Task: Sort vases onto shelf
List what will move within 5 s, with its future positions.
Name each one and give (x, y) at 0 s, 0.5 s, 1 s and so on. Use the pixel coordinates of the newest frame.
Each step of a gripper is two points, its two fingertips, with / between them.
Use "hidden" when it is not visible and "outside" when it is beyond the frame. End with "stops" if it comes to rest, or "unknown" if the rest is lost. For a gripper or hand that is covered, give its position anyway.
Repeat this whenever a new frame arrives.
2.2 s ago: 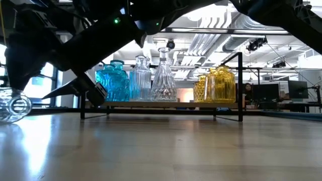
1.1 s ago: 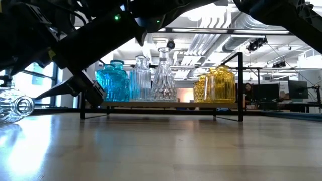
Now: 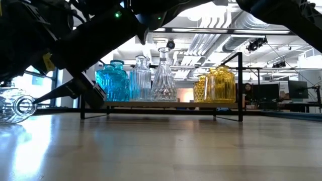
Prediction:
clear ribbed glass vase: (10, 105) (14, 105) (19, 105) (16, 99) (16, 94) (23, 85) (34, 86) (45, 97) stops
robot's left gripper: outside outside outside outside outside outside (7, 90)/(7, 90) (6, 90)/(6, 90) (48, 59)/(48, 59) outside outside
robot's right gripper: (15, 78)/(37, 99) (16, 77)/(36, 98) (22, 83)/(40, 101) (12, 64)/(14, 65) (7, 66)/(8, 66) (26, 46)/(26, 46) (34, 55)/(35, 56) (25, 4)/(26, 4) outside/(77, 4) (69, 11)/(78, 34) (80, 18)/(90, 38)

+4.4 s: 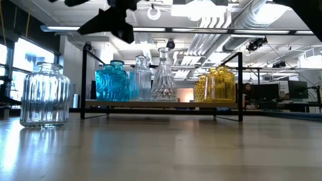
clear ribbed glass vase: (45, 97) (45, 97) (45, 97) (45, 97) (45, 97) (49, 97) (55, 97) (62, 97) (63, 97) (65, 96) (85, 70)
robot's left gripper: outside outside (46, 4)/outside (50, 47)/(27, 32) (58, 58)/(36, 46) (55, 69)/(33, 59) (60, 80)/(39, 71) (56, 85)/(49, 82) (61, 83)/(58, 82) (65, 71)/(63, 70) (62, 62)/(60, 60)
robot's right gripper: (74, 7)/(84, 31) (62, 21)/(72, 43) outside outside outside outside outside outside outside outside outside

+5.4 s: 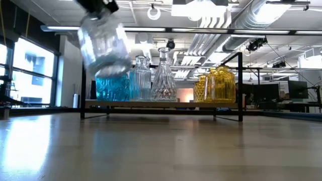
clear ribbed glass vase: (104, 45) (153, 8) (178, 8) (174, 34) (168, 52) (166, 69) (163, 79) (161, 86) (161, 89) stops
robot's left gripper: (98, 21)/(96, 19) outside outside (172, 22)/(172, 22) (165, 41)/(165, 40) (167, 61)/(167, 60) (164, 66)/(164, 66) (163, 72)/(163, 72) (165, 71)/(165, 70) (164, 71)/(164, 69) (164, 69)/(165, 66)

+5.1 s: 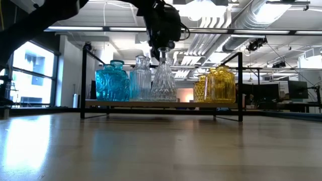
robot's left gripper: (164, 67)/(165, 64) (178, 23)/(179, 19) outside outside outside outside outside outside stops

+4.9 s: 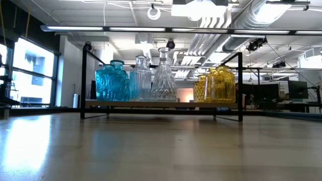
small clear finely ribbed vase: hidden hidden hidden (220, 30) (199, 34) (184, 53) (180, 64) (180, 77) (179, 82) (177, 85) (176, 88)
robot's right gripper: outside outside outside (216, 8)/(216, 8) (202, 17)/(202, 17) (183, 46)/(183, 46) (181, 55)/(181, 55) (181, 68)/(181, 68) (180, 71)/(180, 71) (179, 80)/(179, 80) (177, 80)/(177, 80)

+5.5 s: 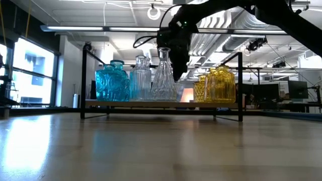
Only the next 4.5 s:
small clear finely ribbed vase: (174, 90) (175, 88) (176, 86) (179, 91) (179, 91) (183, 91) (181, 92) (177, 92) (177, 92) (174, 92)
robot's right gripper: (175, 80)/(175, 80) (171, 74)/(172, 77) (175, 74)/(176, 77) (179, 79)/(179, 81) (179, 79)/(180, 81) (182, 80)/(182, 82) (178, 78)/(178, 80) (171, 71)/(172, 73) (181, 76)/(181, 76) (181, 83)/(181, 83)

